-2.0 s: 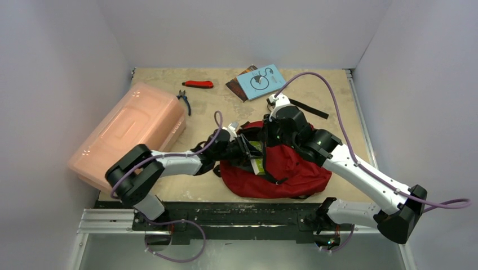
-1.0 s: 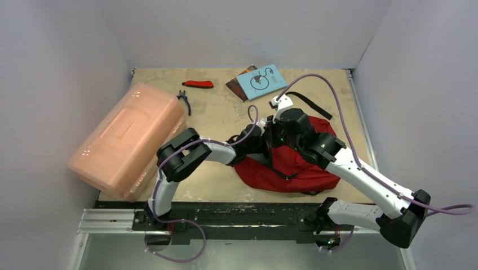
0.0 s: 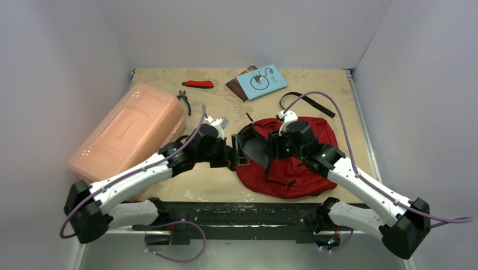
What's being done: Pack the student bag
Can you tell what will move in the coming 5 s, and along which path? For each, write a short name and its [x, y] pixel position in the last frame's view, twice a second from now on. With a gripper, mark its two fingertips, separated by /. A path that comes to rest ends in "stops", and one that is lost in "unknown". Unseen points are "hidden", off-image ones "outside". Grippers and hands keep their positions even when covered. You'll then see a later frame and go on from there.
light blue book: [261, 81] [261, 81] [261, 81] [261, 81] [261, 81] [262, 81] [259, 81] [252, 85] [244, 99] [236, 117] [228, 113]
robot's left gripper: [231, 163]/[248, 162] [193, 149]/[211, 150] [190, 155]/[208, 155] [185, 160]/[203, 159] [184, 160]/[202, 159] [185, 160]/[202, 159] [185, 161]/[203, 160] [188, 158]/[207, 159] [195, 152]/[212, 150] [206, 152]/[217, 144] [221, 137]/[225, 129]
robot's right gripper: [264, 150]/[273, 147] [234, 150]/[245, 143] [257, 91]/[269, 102] [255, 87]/[261, 100] [259, 89]/[260, 99] [260, 86]/[260, 96] [263, 92]/[263, 92] [263, 81]/[263, 81] [260, 134]/[260, 134] [255, 132]/[255, 132] [242, 131]/[242, 131]

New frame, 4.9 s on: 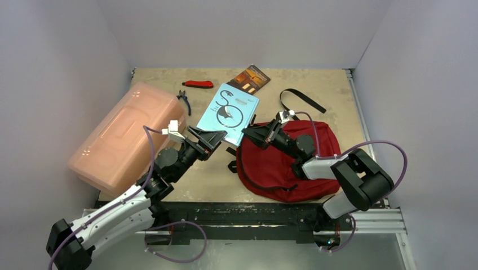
light blue book: [228, 114] [226, 110] [199, 128] [177, 145] [201, 151] [225, 158] hidden hidden [292, 157] hidden hidden
robot's left gripper: [220, 141]/[225, 132] [217, 126]/[217, 126] [181, 139]/[182, 139] [172, 156]/[173, 155] [179, 160]/[180, 160] [203, 162]/[204, 162] [243, 156]/[244, 156] [279, 157]/[279, 156] [280, 160]/[291, 150] [248, 164]/[264, 158] [206, 157]/[221, 155]
robot's right gripper: [243, 131]/[243, 131] [240, 131]/[240, 131] [250, 142]/[265, 142] [235, 169]/[252, 158] [250, 166]/[257, 162] [264, 148]/[264, 148] [266, 139]/[266, 139] [262, 139]/[262, 139] [267, 141]/[267, 141] [267, 143]/[267, 143] [239, 173]/[251, 167]

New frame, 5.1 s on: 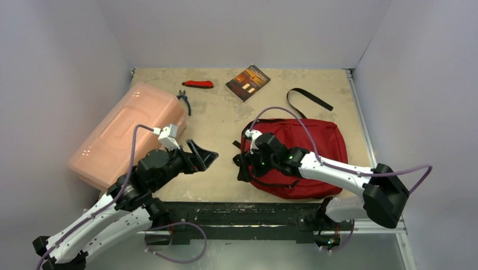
brown and orange book: [248, 83] [248, 83] [248, 83] [248, 83] [249, 83] [237, 106] [217, 142] [219, 147] [218, 151] [217, 152] [213, 154]
robot's left gripper: [202, 156]/[217, 154] [181, 159]/[198, 157] [174, 166]/[190, 165] [174, 167]/[190, 166] [177, 167]/[194, 166] [181, 165]/[197, 165] [184, 166]/[202, 160] [195, 168]/[206, 154] [204, 162]/[211, 151] [212, 156]/[212, 156] [204, 155]/[204, 155]
robot's right gripper: [238, 177]/[250, 171] [211, 111]/[232, 103] [217, 96]/[234, 87] [228, 92]/[243, 85] [233, 89]/[233, 89] [227, 104]/[227, 104] [210, 151]/[210, 151] [215, 154]/[215, 154] [214, 159]/[214, 159] [218, 165]/[221, 161] [226, 168]/[237, 169]

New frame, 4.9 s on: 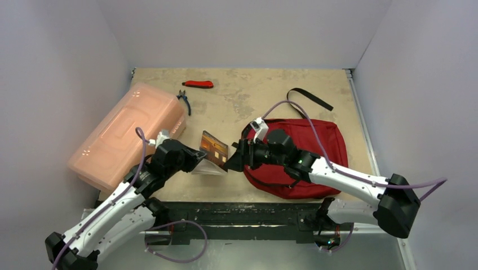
brown and orange book: [213, 153] [212, 158] [212, 162] [209, 155] [206, 132] [208, 117] [217, 114] [208, 118] [177, 129] [162, 140] [165, 148]
robot's left gripper: [205, 154]/[205, 154] [204, 162]/[204, 162] [203, 164]/[203, 164] [199, 164]/[199, 163] [192, 161]/[199, 151] [207, 137]/[213, 130] [206, 125]/[209, 122] [210, 126]/[211, 125] [167, 137]/[169, 137] [157, 153]/[159, 153] [160, 156]/[162, 156]
robot's right gripper: [224, 165]/[236, 163] [222, 162]/[229, 176] [216, 161]/[220, 176] [209, 160]/[209, 162] [216, 126]/[216, 128] [208, 122]/[208, 124] [215, 118]/[215, 120] [214, 116]/[215, 124] [247, 143]/[266, 142] [237, 169]/[253, 155] [251, 166]/[257, 160]

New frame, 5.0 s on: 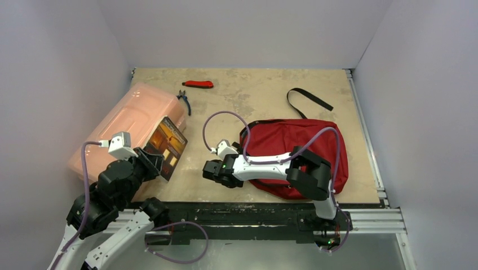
red backpack: [294, 159] [293, 159] [288, 158] [280, 159] [281, 158] [281, 158] [281, 158] [281, 158] [281, 158] [282, 161] [282, 162]
brown and orange book: [164, 148] [180, 151] [232, 160] [260, 155] [282, 156] stops
robot's left gripper: [160, 156]/[162, 156] [170, 157]/[171, 157] [224, 164]/[225, 164] [261, 159]/[262, 158] [280, 157]/[283, 154] [253, 157]/[268, 153] [223, 167]/[240, 160] [225, 156]/[240, 147] [232, 155]/[232, 155] [237, 156]/[237, 156] [230, 165]/[239, 163]
robot's right gripper: [250, 166]/[258, 160] [255, 159]/[255, 159] [256, 147]/[256, 147] [256, 142]/[256, 142] [260, 140]/[260, 140] [265, 140]/[265, 140] [265, 141]/[265, 141] [264, 141]/[264, 141] [265, 140]/[265, 140] [258, 145]/[258, 145] [258, 146]/[258, 146]

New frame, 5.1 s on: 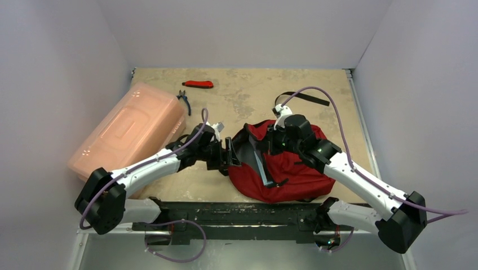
red backpack: [282, 162] [282, 162] [284, 161] [284, 161] [279, 162] [277, 162] [276, 163] [276, 163] [275, 163] stops
robot's left gripper: [227, 168]/[240, 165] [233, 176]/[246, 163] [244, 184]/[252, 171] [250, 183]/[252, 180] [243, 178]/[243, 178] [245, 177]/[245, 177] [243, 177]/[243, 177] [242, 178]/[242, 178] [242, 178]/[242, 178] [235, 182]/[242, 180] [219, 179]/[228, 175]
robot's right gripper: [258, 145]/[258, 145] [257, 145]/[257, 145] [256, 144]/[256, 144] [256, 144]/[256, 144] [252, 153]/[252, 153] [244, 166]/[255, 165] [230, 196]/[239, 184] [228, 191]/[238, 178] [236, 191]/[249, 178] [235, 197]/[238, 192] [232, 203]/[234, 200]

